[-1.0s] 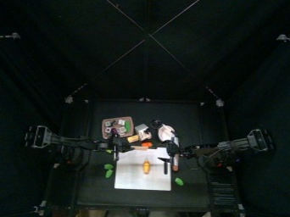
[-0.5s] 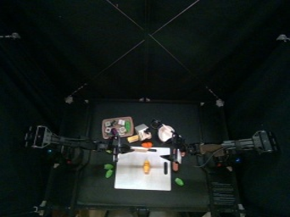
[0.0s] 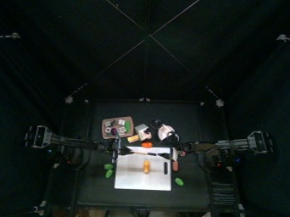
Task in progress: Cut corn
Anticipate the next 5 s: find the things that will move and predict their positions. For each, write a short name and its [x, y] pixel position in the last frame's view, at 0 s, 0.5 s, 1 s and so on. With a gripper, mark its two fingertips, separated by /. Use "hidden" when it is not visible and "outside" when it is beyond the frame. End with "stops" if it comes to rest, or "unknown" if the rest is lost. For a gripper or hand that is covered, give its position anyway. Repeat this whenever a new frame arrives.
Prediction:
toy knife with black handle: [142, 153] [143, 154] [143, 154] [143, 154] [143, 154] [145, 154] [146, 153] [147, 152] [147, 154] [148, 157] [148, 160]
left gripper: [134, 154]/[134, 152] [134, 154]/[134, 152] [135, 154]/[135, 153] [135, 154]/[135, 153] [135, 154]/[135, 153] [136, 154]/[136, 153] [138, 153]/[138, 151] [138, 152]/[138, 151] [138, 154]/[138, 152] [139, 157]/[139, 156] [140, 161]/[140, 159]
right gripper: [157, 154]/[157, 153] [156, 155]/[156, 154] [155, 155]/[155, 154] [155, 155]/[155, 154] [153, 157]/[154, 156] [152, 158]/[154, 149] [151, 155]/[152, 151] [152, 153]/[152, 151] [152, 154]/[152, 153] [152, 158]/[152, 156] [152, 161]/[153, 160]

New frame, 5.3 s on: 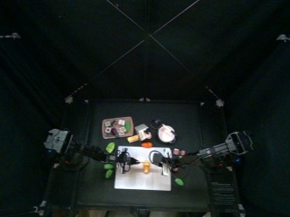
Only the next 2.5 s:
yellow toy corn tip half: [147, 164] [147, 164] [147, 164] [146, 163] [148, 159] [150, 156]

